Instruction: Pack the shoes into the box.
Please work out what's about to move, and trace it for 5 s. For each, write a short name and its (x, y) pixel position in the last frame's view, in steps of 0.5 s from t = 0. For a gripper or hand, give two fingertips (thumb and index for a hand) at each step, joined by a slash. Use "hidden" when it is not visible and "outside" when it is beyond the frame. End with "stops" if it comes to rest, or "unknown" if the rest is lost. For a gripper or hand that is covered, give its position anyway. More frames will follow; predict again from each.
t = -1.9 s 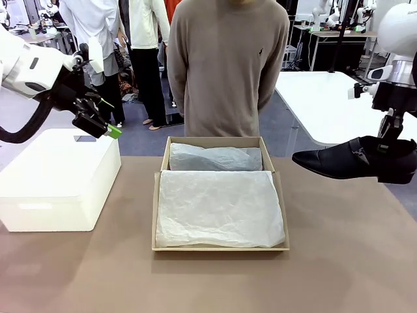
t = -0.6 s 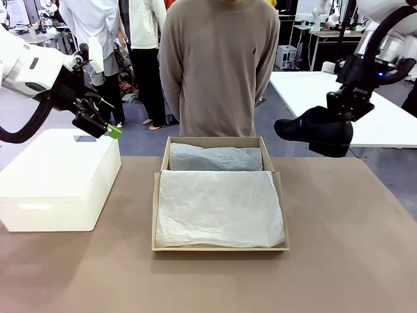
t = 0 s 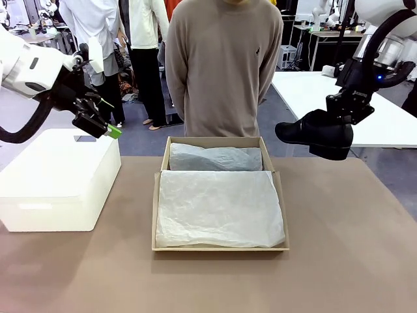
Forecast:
black leather shoe: (317, 134) (305, 130) (279, 122) (268, 121) (268, 121) (252, 123) (233, 125) (222, 127) (223, 129) (221, 136) (216, 140)
robot's right gripper: (334, 138)/(332, 138) (322, 135)/(321, 135) (294, 126)/(292, 125) (281, 126)/(280, 126) (282, 127)/(280, 127) (268, 128)/(266, 127) (233, 132)/(232, 131) (217, 131)/(216, 130) (219, 132)/(218, 131) (212, 140)/(212, 140) (201, 145)/(201, 144)

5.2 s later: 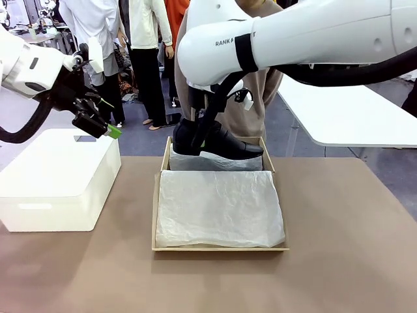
black leather shoe: (214, 141) (212, 148) (210, 155) (211, 159) (212, 162) (212, 167) stops
white tissue paper: (220, 209) (220, 209) (220, 209) (220, 209) (220, 209) (220, 203) (220, 199) stops
robot's right gripper: (200, 146)/(200, 145) (198, 152)/(198, 151) (195, 159)/(195, 158) (197, 164)/(197, 163) (197, 169)/(197, 168) (195, 168)/(195, 164) (193, 160)/(195, 148) (193, 158)/(195, 141) (193, 158)/(195, 142) (225, 144)/(210, 128) (294, 134)/(258, 133)

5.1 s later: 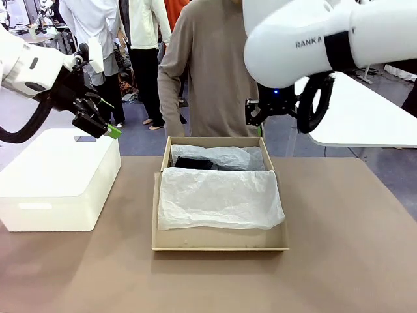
black leather shoe: (212, 170) (211, 170) (210, 170) (211, 161) (213, 165) (214, 168) (214, 169) (214, 170) hidden hidden hidden
white tissue paper: (220, 199) (220, 199) (220, 199) (221, 200) (221, 200) (222, 195) (224, 188) (222, 167) (218, 155) (217, 160) (217, 160)
hand on the left: outside outside (190, 157)/(191, 163) (189, 144)/(187, 151) (197, 156)/(195, 163) (200, 164)/(199, 174) (201, 169)/(201, 183) (207, 153)/(205, 164) (208, 134)/(199, 144) (205, 137)/(190, 149) (201, 137)/(191, 146)
hand on the right: outside outside (225, 113)/(225, 121) (235, 146)/(246, 153) (235, 157)/(237, 166) (235, 147)/(236, 155) (237, 135)/(241, 139) (238, 121)/(247, 122) (232, 122)/(241, 132) (228, 129)/(236, 148) (244, 139)/(250, 152)
robot's right gripper: (298, 132)/(262, 134) (296, 132)/(262, 135) (297, 132)/(262, 136) (308, 120)/(275, 127) (316, 109)/(293, 122) (317, 108)/(298, 123) (303, 124)/(291, 129) (310, 120)/(309, 121) (301, 118)/(301, 118) (302, 118)/(302, 118) (308, 125)/(308, 125)

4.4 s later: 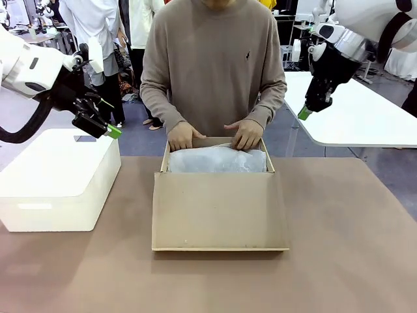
hand on the left: (205, 137)/(190, 149) (202, 137)/(190, 146) (199, 136)/(191, 143) (197, 136)/(191, 142) outside outside outside outside outside outside outside
hand on the right: (225, 127)/(233, 147) (241, 137)/(247, 151) (257, 146)/(262, 155) (267, 152)/(271, 157) outside outside outside outside outside outside outside
robot's right gripper: (301, 118)/(302, 118) (305, 122)/(305, 122) (311, 144)/(311, 145) (305, 159)/(305, 160) (307, 158)/(307, 158) (305, 171)/(305, 171) (295, 180)/(295, 180) (291, 188)/(291, 188) (287, 195)/(287, 196) (285, 201)/(285, 202) (280, 202)/(281, 202)

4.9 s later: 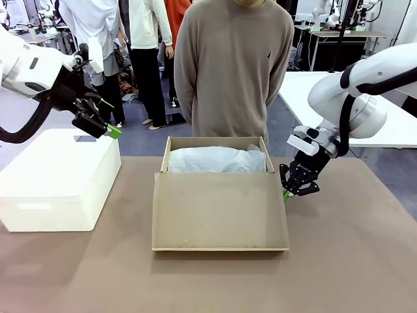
cardboard shoebox lid: (220, 211) (220, 211) (220, 211) (220, 206) (221, 192) (221, 158) (220, 137) (217, 147) (217, 154) stops
robot's right gripper: (282, 202)/(282, 203) (278, 201)/(278, 201) (278, 202)/(278, 202) (278, 197)/(278, 197) (280, 189)/(280, 189) (283, 174)/(283, 174) (280, 156)/(280, 156) (271, 143)/(272, 143) (266, 137)/(266, 137) stops

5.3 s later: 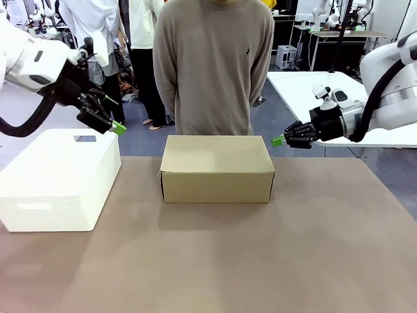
robot's left gripper: (122, 131)/(117, 108) (136, 118)/(127, 100) (144, 116)/(134, 101) (147, 115)/(136, 104) (149, 114)/(145, 110) (147, 112)/(147, 112) (161, 108)/(161, 108) (183, 110)/(183, 110) (187, 121)/(187, 121) (192, 127)/(192, 127) (194, 127)/(194, 127)
robot's right gripper: (272, 143)/(272, 143) (279, 140)/(280, 147) (288, 143)/(288, 157) (299, 149)/(297, 164) (305, 153)/(302, 169) (305, 154)/(303, 169) (321, 145)/(312, 159) (336, 141)/(324, 158) (346, 127)/(333, 146) stops

